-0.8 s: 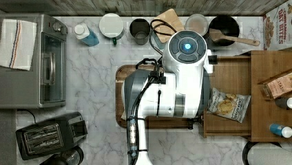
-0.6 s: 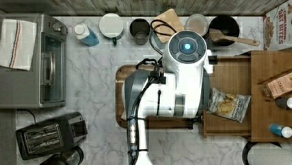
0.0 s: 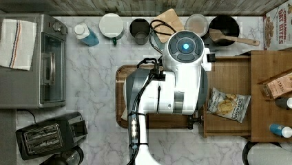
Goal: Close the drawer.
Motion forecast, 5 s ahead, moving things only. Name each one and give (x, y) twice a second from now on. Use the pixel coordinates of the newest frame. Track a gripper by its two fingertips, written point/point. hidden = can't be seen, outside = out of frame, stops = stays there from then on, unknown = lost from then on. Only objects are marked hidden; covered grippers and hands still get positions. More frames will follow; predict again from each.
wooden drawer with black handle: (227, 96) (227, 96) (227, 96) (227, 96) (227, 96) (227, 96) (235, 96) (249, 96) (272, 96) stops
bag of potato chips: (229, 105) (229, 105) (229, 105) (229, 105) (229, 105) (229, 105) (237, 105) (245, 105) hidden hidden hidden
gripper: (175, 74)/(171, 71) (174, 73)/(170, 71) (175, 81)/(171, 80) (173, 92)/(169, 92) (173, 90)/(169, 90) (176, 91)/(172, 91) (193, 90)/(189, 91) (208, 89)/(204, 90) (230, 86)/(227, 87) (234, 86)/(230, 86) (234, 85)/(230, 85)

